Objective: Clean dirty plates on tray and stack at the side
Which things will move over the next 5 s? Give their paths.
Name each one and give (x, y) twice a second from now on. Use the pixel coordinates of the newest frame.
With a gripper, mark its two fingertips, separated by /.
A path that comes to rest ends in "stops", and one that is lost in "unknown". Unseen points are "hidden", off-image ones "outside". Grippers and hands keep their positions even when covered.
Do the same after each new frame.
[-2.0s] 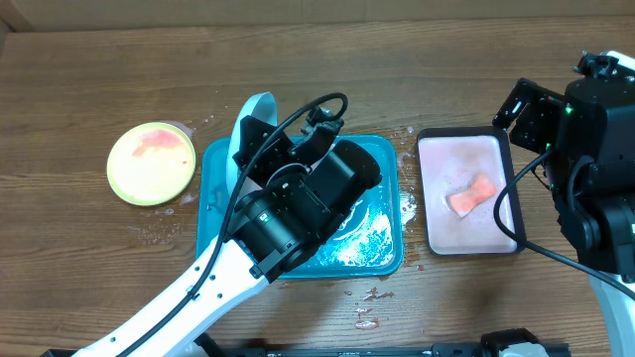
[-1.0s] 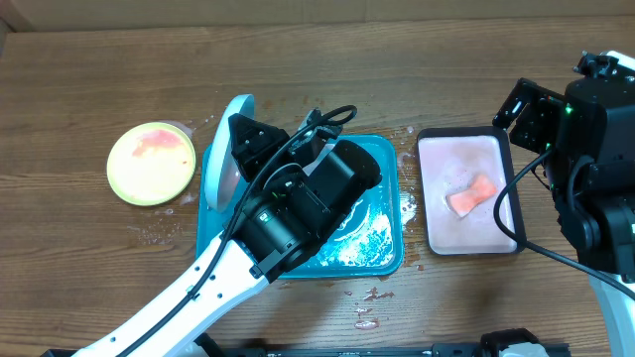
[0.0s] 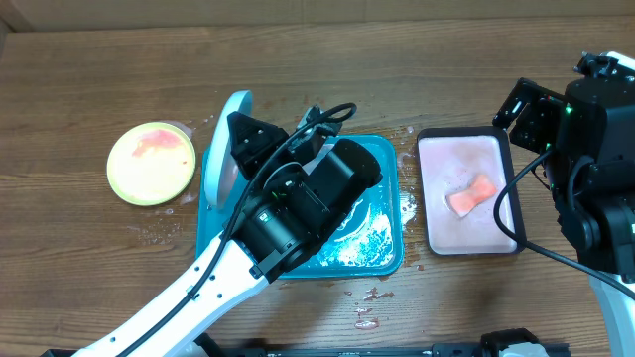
light blue plate: (228, 150) (247, 149) (258, 146) (282, 174) (315, 195) (315, 196) (315, 196) (319, 187) (331, 163) (315, 143) (264, 123)
robot's left gripper: (234, 117)/(234, 118) (238, 117)/(238, 117) (244, 114)/(244, 114) (262, 123)/(262, 123) (277, 151)/(278, 151) (293, 177)/(305, 178) (264, 170)/(283, 168) (283, 186)/(285, 186) (288, 174)/(288, 174) (281, 137)/(281, 137) (223, 110)/(223, 111)

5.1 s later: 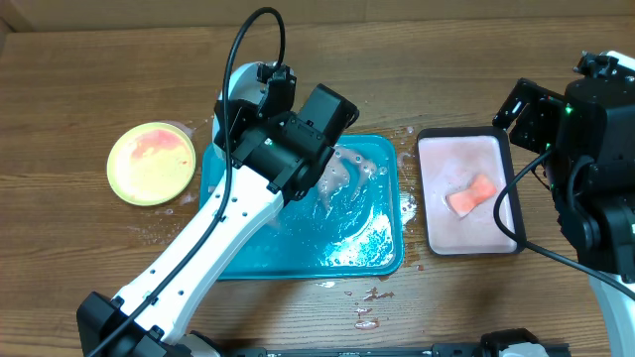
light blue plate: (252, 115) (247, 110) (242, 106) (244, 105) (322, 166) (254, 151) (180, 137) (159, 159) (143, 171) (136, 173) (137, 170)
yellow plate: (151, 164) (151, 164) (151, 164) (151, 164) (151, 164) (151, 164) (151, 164) (151, 164) (142, 176) (131, 189) (131, 189)
robot's left gripper: (217, 107)/(217, 107) (213, 101)/(214, 101) (222, 100)/(222, 100) (225, 100)/(225, 100) (293, 150)/(293, 151) (244, 139)/(245, 139) (135, 177)/(135, 176) (139, 190)/(139, 190) (123, 208)/(128, 196) (109, 208)/(129, 167) (107, 178)/(129, 139)

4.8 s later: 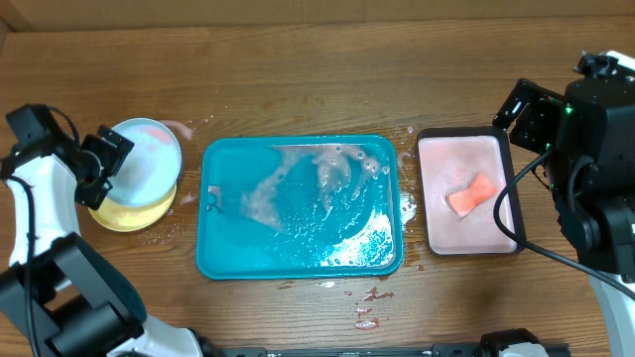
light blue plate: (140, 163) (134, 179) (130, 188) stops
robot's left gripper: (108, 186)/(131, 145) (117, 164)/(120, 160) (120, 170)/(135, 148) (128, 131)/(166, 121) (133, 177)/(198, 174) (135, 185)/(194, 171) (105, 107)/(180, 113) (94, 123)/(191, 152) (147, 180)/(223, 200) (174, 192)/(240, 210) (198, 195)/(252, 216)

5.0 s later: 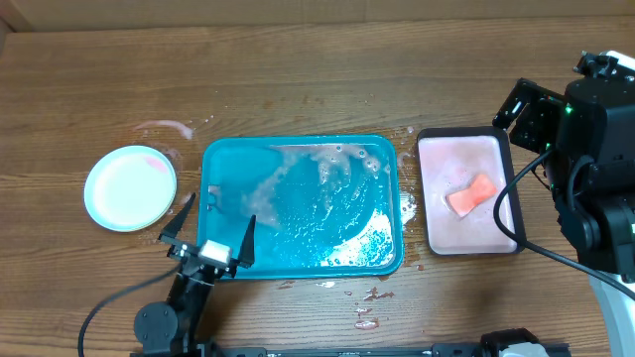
robot's left gripper: (198, 195)/(252, 216) (183, 209)/(232, 209) (179, 211)/(227, 208) stops
robot's right gripper: (517, 86)/(581, 110) (517, 86)/(581, 110) (516, 86)/(581, 110) (516, 86)/(581, 110) (516, 86)/(581, 111) (551, 104)/(621, 133) (599, 197)/outside (540, 194)/(582, 205) (510, 184)/(540, 192) (478, 190)/(518, 194) (453, 201)/(498, 200)

